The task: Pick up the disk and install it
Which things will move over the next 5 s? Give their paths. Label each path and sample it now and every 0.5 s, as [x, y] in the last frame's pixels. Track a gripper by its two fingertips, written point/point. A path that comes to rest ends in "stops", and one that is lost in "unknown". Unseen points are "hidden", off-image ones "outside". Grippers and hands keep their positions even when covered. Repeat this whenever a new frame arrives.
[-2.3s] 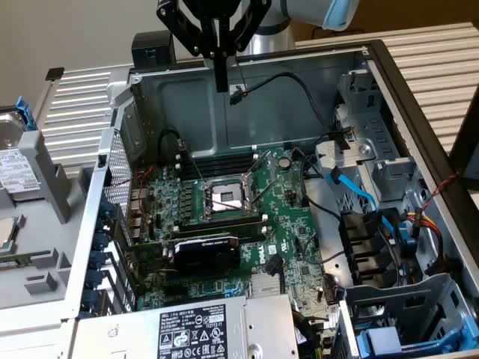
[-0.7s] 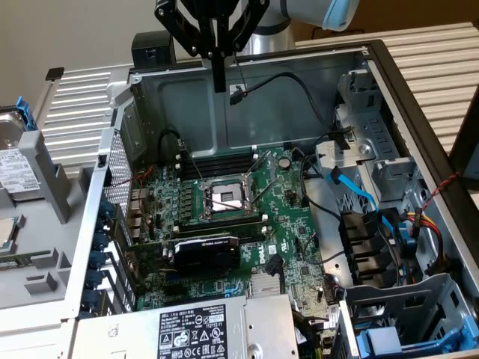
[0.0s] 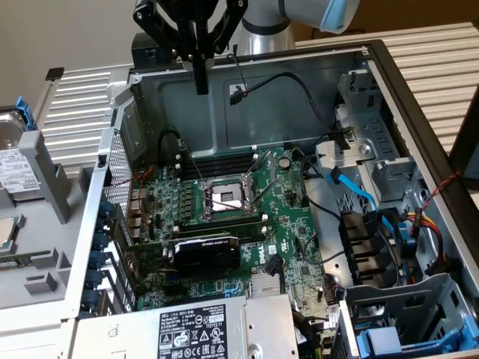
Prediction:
black robot gripper: [200, 93]/[206, 93] [189, 95]/[195, 94] [180, 93]/[186, 92] [173, 90]/[179, 89] [160, 90]/[166, 89] [145, 91]/[151, 90] [128, 92]/[134, 91] [110, 93]/[116, 93] [93, 95]/[99, 94] [79, 94]/[85, 94] [77, 88]/[83, 87]

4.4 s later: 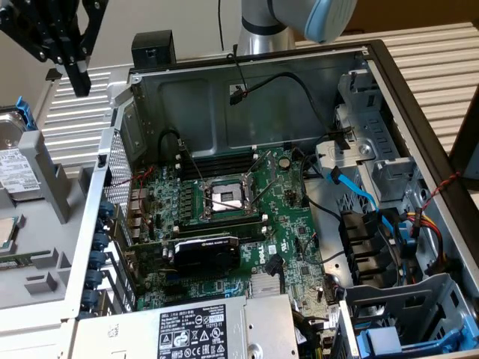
black robot gripper: [79, 96]/[85, 95] [78, 90]/[84, 89] [75, 83]/[81, 83] [69, 78]/[75, 77] [60, 77]/[66, 76] [51, 77]/[56, 76] [37, 76]/[43, 75] [26, 74]/[32, 74] [16, 72]/[21, 71] [5, 70]/[11, 69] outside

